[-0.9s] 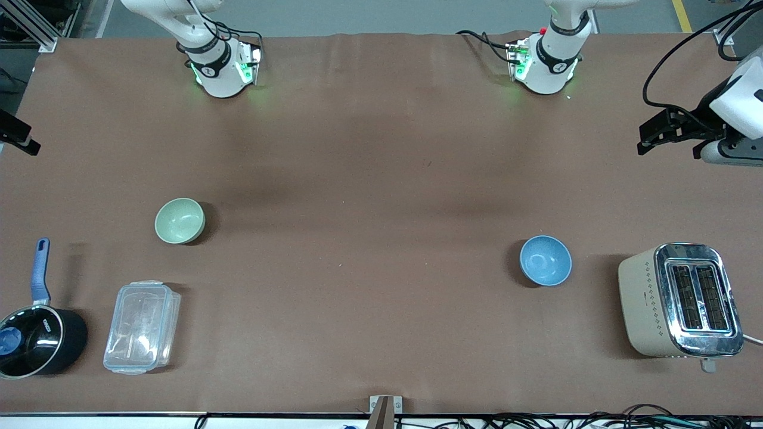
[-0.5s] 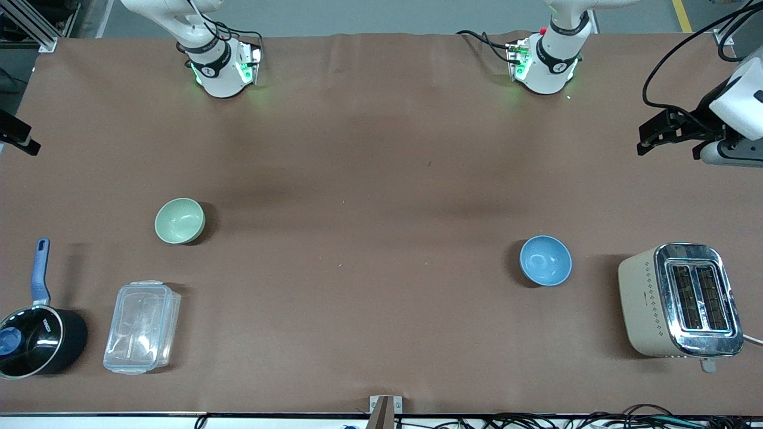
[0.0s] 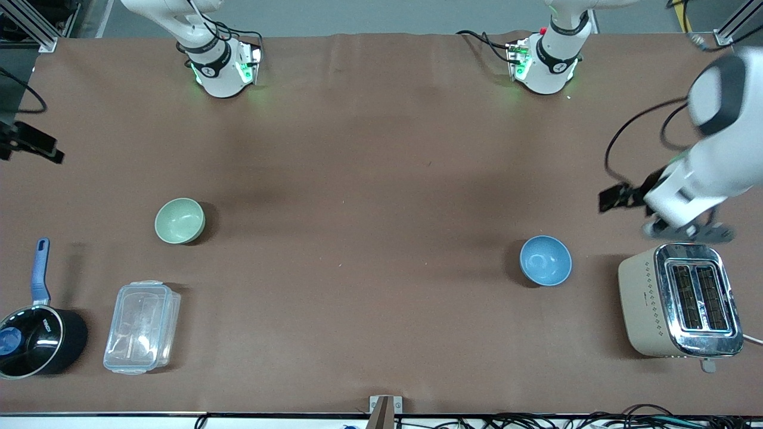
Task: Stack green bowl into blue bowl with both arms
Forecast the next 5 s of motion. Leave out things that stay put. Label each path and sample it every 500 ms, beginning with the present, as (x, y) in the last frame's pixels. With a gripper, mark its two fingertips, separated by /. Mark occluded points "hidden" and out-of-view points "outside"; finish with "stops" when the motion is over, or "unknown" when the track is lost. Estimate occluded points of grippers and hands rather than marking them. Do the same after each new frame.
green bowl: (180, 220) (180, 220) (180, 220) (178, 220) (171, 220) (164, 219) (167, 222) (237, 223) (335, 216) (365, 223) (377, 222)
blue bowl: (545, 260) (545, 260) (543, 260) (528, 257) (472, 246) (416, 236) (384, 226) (378, 224) stops
robot's left gripper: (602, 208)/(645, 212) (555, 254)/(589, 257) (557, 258)/(573, 260) (558, 262)/(564, 263) (538, 267)/(540, 267) (443, 239)/(444, 240) (397, 222)/(399, 222) (404, 247)/(430, 244) (522, 246)/(566, 242) (555, 223)/(603, 223) (615, 179)/(669, 181)
robot's right gripper: (10, 155)/(59, 158) (94, 201)/(131, 203) (130, 215)/(162, 216) (144, 220)/(173, 221) (157, 221)/(164, 222) (145, 219)/(147, 219) (133, 218)/(135, 218) (215, 216)/(216, 217) (316, 203)/(318, 204) (349, 211)/(351, 212) (358, 209)/(359, 210)

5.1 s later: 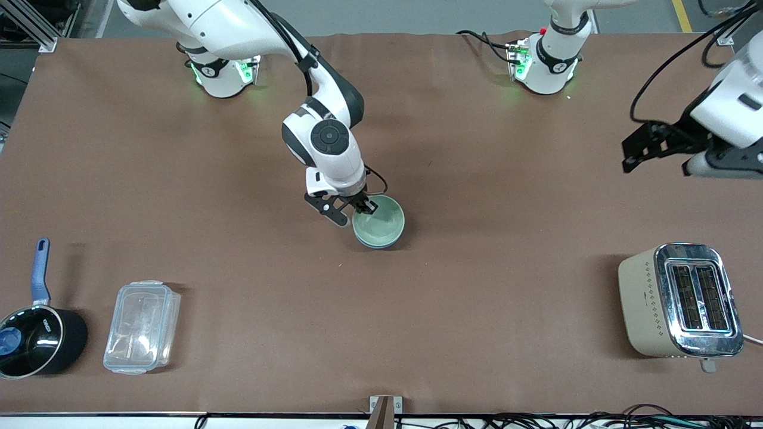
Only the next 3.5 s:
robot's left gripper: (625, 170)/(680, 173) (630, 152)/(685, 158) (646, 133)/(702, 138) (647, 137)/(702, 141) (645, 142)/(700, 146) (640, 145)/(694, 149) (633, 144)/(685, 149) unknown
robot's right gripper: (358, 209)/(360, 210) (358, 211)/(360, 212) (342, 209)/(358, 221) (210, 201)/(247, 220) (73, 180)/(121, 191) outside/(39, 151) (4, 147)/(56, 155) unknown

